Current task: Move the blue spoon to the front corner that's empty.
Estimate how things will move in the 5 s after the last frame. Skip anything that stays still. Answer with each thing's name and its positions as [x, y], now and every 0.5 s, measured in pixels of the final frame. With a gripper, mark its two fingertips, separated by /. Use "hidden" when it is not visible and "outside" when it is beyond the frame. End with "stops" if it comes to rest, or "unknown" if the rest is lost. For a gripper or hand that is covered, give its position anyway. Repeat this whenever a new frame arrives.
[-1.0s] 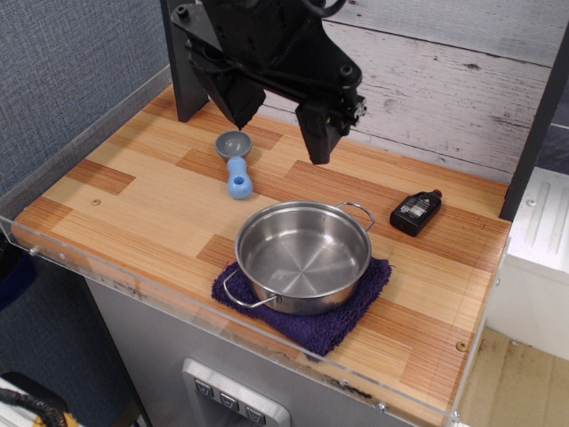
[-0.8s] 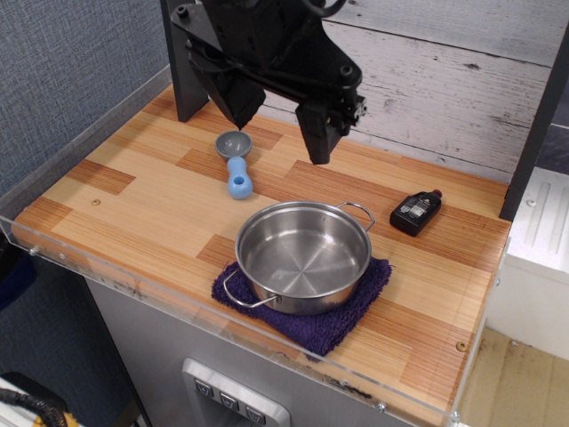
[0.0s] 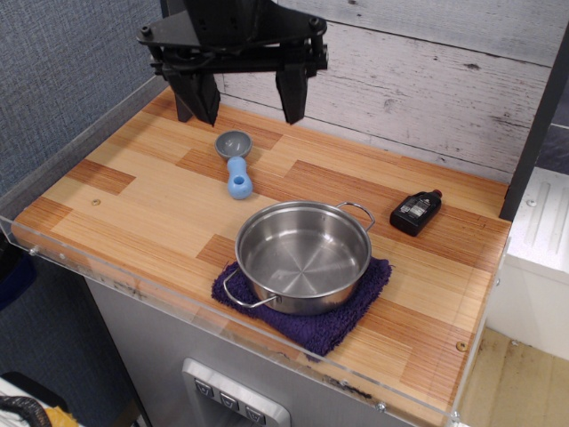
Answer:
blue-handled spoon: [235, 165] [235, 165] [235, 165] [235, 165] [235, 165] [236, 164] [237, 163] [227, 128] [217, 69] [151, 74] [102, 88]
black robot gripper: [211, 124]/[293, 123] [237, 128]/[310, 120] [244, 150]/[310, 144] [229, 165]/[292, 157] [215, 180]/[274, 170] [221, 189]/[267, 182] [228, 198]/[260, 194] [213, 165]/[250, 159] [200, 106]/[243, 99] [135, 108]/[178, 101] [84, 124]/[128, 116]

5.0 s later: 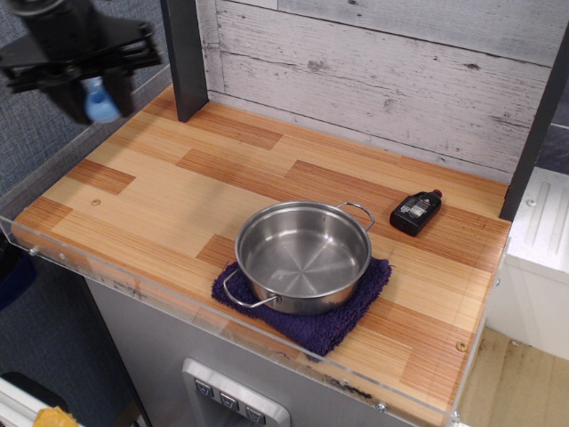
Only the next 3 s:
blue-handled spoon: [102, 88] [95, 118] [103, 151] [111, 173] [117, 197] [112, 205] [107, 209]
black robot gripper: [84, 124]/[128, 116] [79, 156]/[119, 148] [88, 191]/[126, 184] [97, 213]/[135, 205] [105, 237]/[141, 228] [97, 246]/[140, 235] [84, 246]/[148, 230]

